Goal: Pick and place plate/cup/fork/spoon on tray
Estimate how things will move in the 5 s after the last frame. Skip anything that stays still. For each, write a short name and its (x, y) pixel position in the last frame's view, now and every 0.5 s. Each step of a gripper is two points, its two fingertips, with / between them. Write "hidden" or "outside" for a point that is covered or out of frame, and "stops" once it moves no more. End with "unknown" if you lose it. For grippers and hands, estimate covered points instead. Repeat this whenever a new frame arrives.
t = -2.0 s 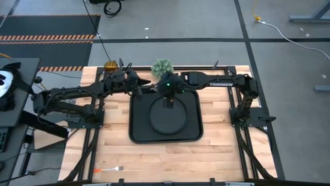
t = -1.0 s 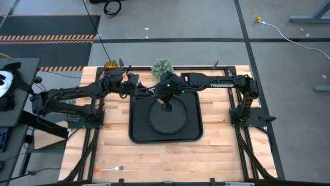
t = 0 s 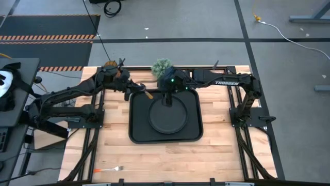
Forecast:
spoon with yellow-orange handle: (146, 91) (136, 97) (135, 103) (140, 109) (143, 114) (140, 115) (138, 117) stops
robot's left gripper: (143, 88)/(143, 88) (133, 92)/(133, 92) (136, 91)/(136, 91) (139, 94)/(139, 94) (142, 104)/(142, 104) (138, 109)/(138, 109) (138, 105)/(139, 104) (136, 104)/(139, 103) (143, 106)/(149, 105) (134, 115)/(142, 120) (116, 154)/(118, 166)
robot's right gripper: (156, 94)/(158, 86) (159, 77)/(162, 70) (171, 80)/(171, 72) (185, 69)/(185, 60) (196, 79)/(196, 69) (194, 86)/(193, 77) (190, 92)/(189, 83) (190, 93)/(189, 84) (191, 92)/(189, 83) (192, 97)/(191, 87) (187, 113)/(187, 103)

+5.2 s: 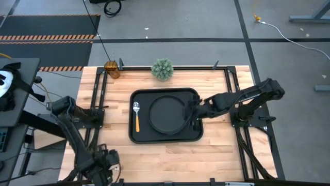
fork with red-orange handle: (108, 169) hidden hidden hidden hidden hidden (138, 116) (141, 114) (145, 111) stops
robot's left gripper: (108, 159)/(110, 171) (111, 166)/(112, 177) (108, 167)/(108, 178) (109, 167)/(109, 177) (111, 172)/(111, 172) (127, 140)/(128, 140) (143, 111)/(143, 111) (146, 113)/(146, 113) (145, 110)/(147, 110) (141, 104)/(147, 103) (143, 103)/(146, 103)
robot's right gripper: (184, 120)/(184, 110) (181, 128)/(182, 119) (182, 130)/(182, 121) (183, 132)/(183, 122) (184, 132)/(184, 122) (185, 109)/(186, 100) (196, 99)/(195, 90) (206, 103)/(204, 94) (203, 100)/(201, 91) stops

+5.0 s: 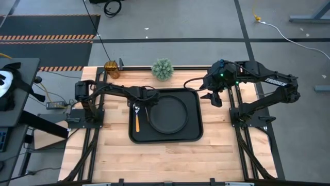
robot's left gripper: (143, 103)/(146, 103) (149, 102)/(150, 102) (143, 100)/(143, 100) (141, 104)/(142, 104) (142, 106)/(144, 107) (142, 108)/(146, 109) (140, 97)/(145, 97) (128, 77)/(136, 79) (115, 64)/(123, 67) (109, 60)/(116, 62) (109, 61)/(117, 62)
robot's right gripper: (200, 99)/(199, 90) (200, 98)/(199, 90) (200, 98)/(199, 89) (200, 97)/(199, 88) (200, 97)/(199, 88) (201, 97)/(199, 88) (203, 98)/(201, 89) (196, 94)/(196, 85) (174, 88)/(176, 79) (163, 84)/(166, 75) (167, 92)/(170, 84)

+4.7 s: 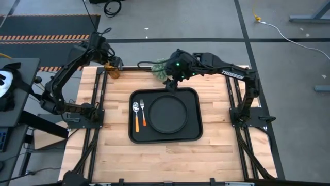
amber cup: (112, 69) (112, 69) (112, 69) (111, 70) (115, 73) (125, 80) (135, 87) (140, 92) (140, 94) stops
robot's left gripper: (109, 60)/(116, 62) (111, 61)/(119, 62) (113, 65)/(121, 66) (113, 71)/(120, 72) (117, 74)/(118, 74) (139, 83)/(139, 84) (145, 91)/(145, 91) (146, 96)/(146, 96) (146, 101)/(146, 101) stops
robot's right gripper: (163, 83)/(167, 75) (177, 100)/(179, 91) (203, 106)/(202, 96) (208, 98)/(209, 87) (206, 95)/(206, 84) (210, 101)/(208, 90) stops

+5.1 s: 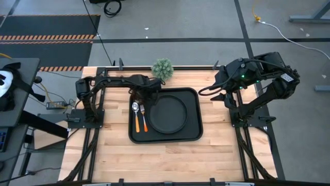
robot's left gripper: (144, 100)/(147, 101) (141, 88)/(148, 90) (130, 70)/(135, 73) (120, 62)/(125, 66) (120, 61)/(125, 66) (120, 60)/(125, 64) (122, 54)/(128, 58) (126, 53)/(132, 57) (129, 50)/(134, 54) (125, 71)/(129, 76) (123, 76)/(126, 80)
robot's right gripper: (211, 100)/(210, 90) (207, 94)/(206, 84) (179, 89)/(179, 76) (160, 77)/(163, 66) (160, 74)/(164, 66) (159, 70)/(163, 64) stops

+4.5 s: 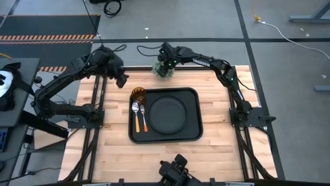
small green potted plant: (163, 70) (163, 70) (163, 70) (163, 70) (163, 70) (163, 70) (162, 71) (162, 71) (162, 71) (168, 76) (178, 83)
robot's left gripper: (125, 71)/(129, 76) (123, 76)/(126, 80) (120, 80)/(123, 84) (121, 79)/(124, 83) (123, 80)/(126, 84) (123, 80)/(126, 84) (124, 80)/(127, 84) (125, 77)/(128, 81) (125, 75)/(128, 80) stops
robot's right gripper: (161, 71)/(165, 66) (161, 70)/(165, 66) (160, 71)/(164, 67) (161, 71)/(163, 68) (161, 71)/(163, 69) (161, 70)/(162, 69) (161, 70)/(162, 69) (160, 69)/(160, 69) (160, 69)/(160, 69) (162, 72)/(162, 72) (177, 78)/(177, 78)

